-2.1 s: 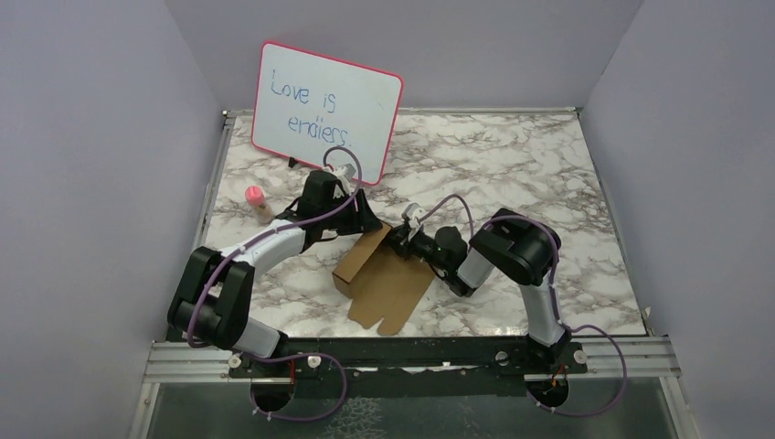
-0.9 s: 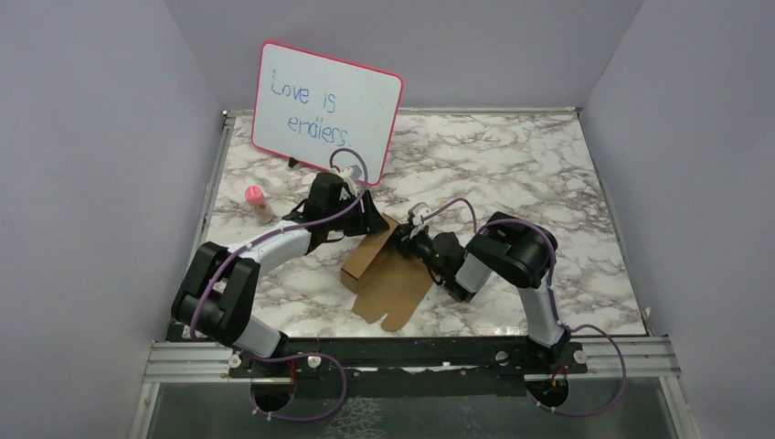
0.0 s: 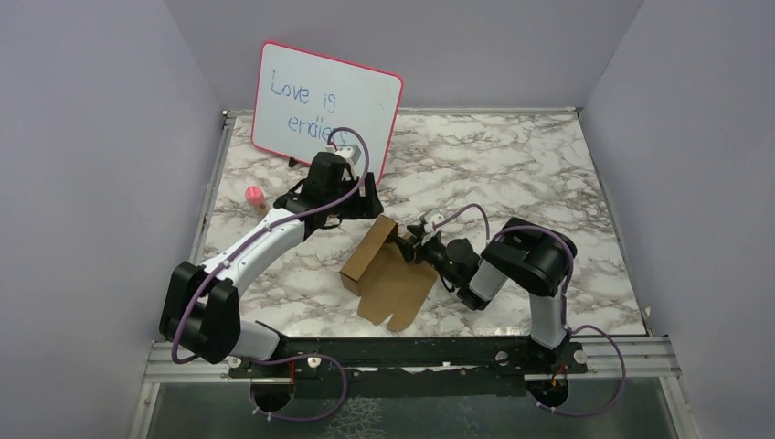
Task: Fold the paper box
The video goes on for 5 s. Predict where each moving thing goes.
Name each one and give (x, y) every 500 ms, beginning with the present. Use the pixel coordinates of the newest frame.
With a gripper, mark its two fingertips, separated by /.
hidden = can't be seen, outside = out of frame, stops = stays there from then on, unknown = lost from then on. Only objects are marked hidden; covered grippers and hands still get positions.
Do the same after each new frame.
robot's left gripper: (357, 208)/(382, 209) (357, 216)/(385, 219) (353, 213)/(379, 212) (357, 218)/(381, 215) (363, 222)/(384, 218) (357, 222)/(381, 219) (361, 221)/(389, 227) (362, 222)/(391, 233) (352, 212)/(380, 214) (369, 216)/(391, 217) (369, 221)/(389, 220)
robot's right gripper: (393, 235)/(405, 225) (394, 232)/(407, 222) (400, 214)/(415, 205) (389, 215)/(399, 211) (392, 220)/(395, 219) (391, 219)/(397, 216) (407, 208)/(428, 200) (430, 217)/(456, 211) (423, 232)/(445, 225) (421, 236)/(443, 229) (426, 241)/(448, 237)

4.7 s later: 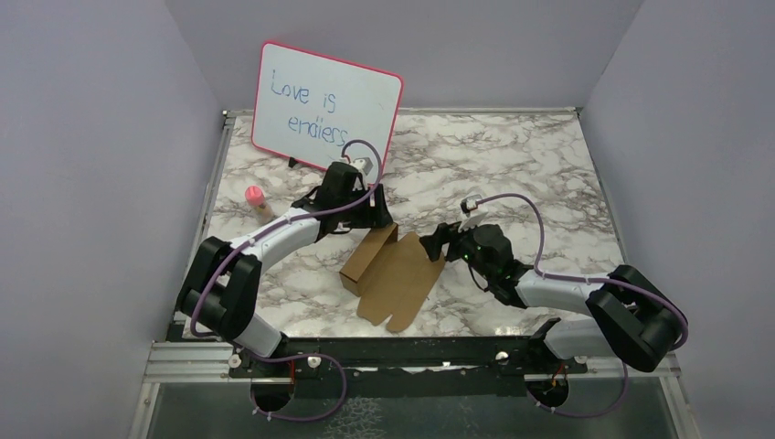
brown cardboard box: (390, 275) (387, 274) (383, 271) (377, 269) (371, 269) (370, 267) (376, 257) (384, 245) (388, 223) stops
robot's left gripper: (370, 220)/(391, 220) (363, 221)/(383, 218) (353, 223)/(369, 217) (348, 227)/(361, 218) (346, 228)/(359, 218) (342, 230)/(355, 218) (341, 231)/(353, 219) (338, 229)/(353, 215) (300, 191)/(329, 181) (289, 201)/(324, 201) (289, 201)/(324, 203)
robot's right gripper: (422, 237)/(444, 230) (430, 244)/(453, 241) (429, 247)/(447, 248) (413, 251)/(426, 254) (410, 256)/(415, 258) (401, 236)/(405, 237) (405, 243)/(408, 244) (410, 226)/(410, 226) (410, 180)/(410, 180) (396, 178)/(396, 178) (373, 193)/(375, 182)

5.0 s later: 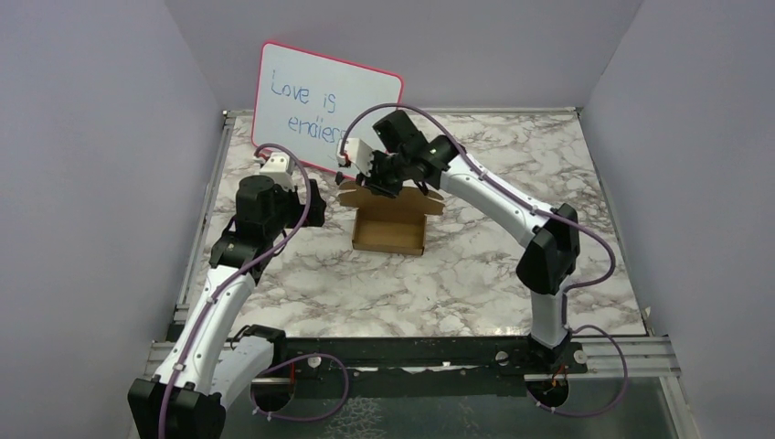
robot's left gripper: (289, 201)/(324, 203) (310, 192)/(343, 197) (322, 178)/(348, 188) (336, 180)/(350, 194) (345, 190)/(350, 197) (355, 199)/(355, 199) (354, 197)/(354, 197) (356, 192)/(356, 192) (358, 193)/(358, 193) (350, 194)/(360, 194) (331, 193)/(350, 192)
robot's right gripper: (374, 193)/(376, 182) (433, 196)/(445, 177) (432, 203)/(439, 188) (432, 202)/(434, 197) (430, 203)/(431, 201) (429, 203)/(429, 203) (426, 192)/(426, 192) (423, 190)/(424, 190) (426, 193)/(426, 193) (425, 189)/(429, 189) (427, 189)/(444, 185)

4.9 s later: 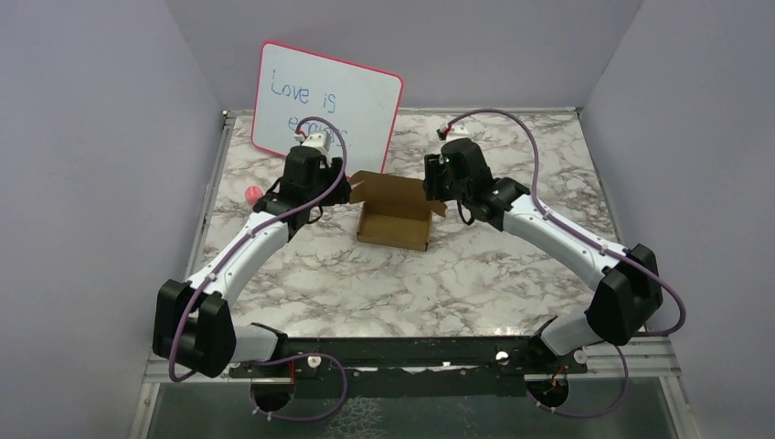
brown cardboard box: (396, 210) (396, 210) (396, 210) (396, 210) (396, 209) (397, 210) (395, 209) (396, 203) (392, 194) stops
robot's left gripper: (332, 189)/(350, 188) (331, 195)/(350, 195) (343, 187)/(354, 191) (351, 190)/(357, 193) (357, 195)/(358, 195) (364, 198)/(365, 199) (360, 196)/(360, 196) (358, 194)/(359, 194) (354, 193)/(362, 192) (336, 170)/(350, 175) (342, 172)/(353, 182)
robot's right gripper: (425, 185)/(442, 182) (440, 209)/(457, 203) (444, 203)/(457, 199) (438, 205)/(447, 202) (438, 206)/(438, 206) (436, 203)/(436, 203) (431, 200)/(431, 200) stops

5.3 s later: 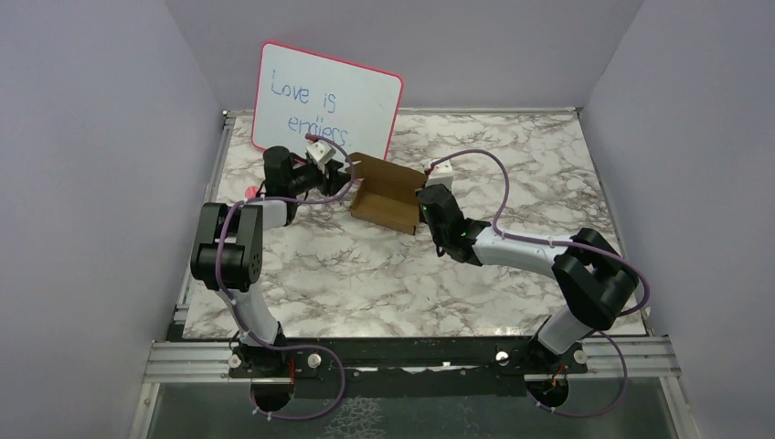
brown cardboard box: (387, 193) (387, 193) (388, 195) (393, 196) (396, 202) (399, 208) (406, 214) stops
robot's left gripper: (344, 164)/(352, 174) (354, 169)/(355, 169) (354, 178)/(354, 178) (363, 182)/(363, 182) (369, 187)/(369, 187) (375, 196)/(375, 196) (378, 215)/(379, 215) (368, 221)/(382, 221) (341, 226)/(372, 223) (331, 192)/(361, 186) (367, 207)/(382, 206)
robot's right gripper: (427, 196)/(427, 196) (426, 195)/(426, 195) (427, 192)/(427, 192) (430, 190)/(430, 190) (431, 190)/(431, 190) (435, 198)/(435, 198) (442, 212)/(442, 212) (438, 215)/(453, 214) (444, 214)/(474, 212) (438, 187)/(467, 186) (436, 210)/(461, 208)

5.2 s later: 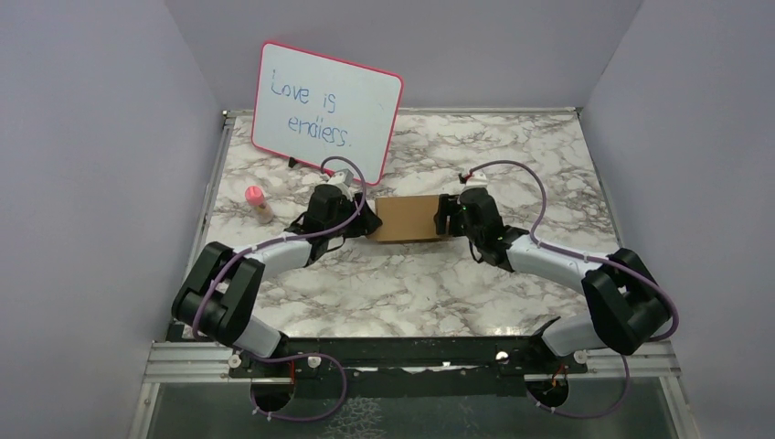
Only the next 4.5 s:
robot's left gripper: (367, 222)/(380, 220) (368, 226)/(378, 225) (351, 219)/(374, 217) (344, 213)/(370, 207) (363, 217)/(382, 213) (370, 216)/(386, 214) (371, 216)/(387, 215) (371, 217)/(387, 216) (342, 185)/(364, 178) (327, 215)/(345, 200)
robot's right gripper: (437, 216)/(460, 214) (436, 224)/(455, 223) (432, 224)/(454, 221) (417, 214)/(436, 205) (395, 240)/(409, 221) (392, 253)/(402, 229) (403, 242)/(411, 220) (400, 230)/(404, 219) (398, 227)/(400, 223) (397, 223)/(398, 222)

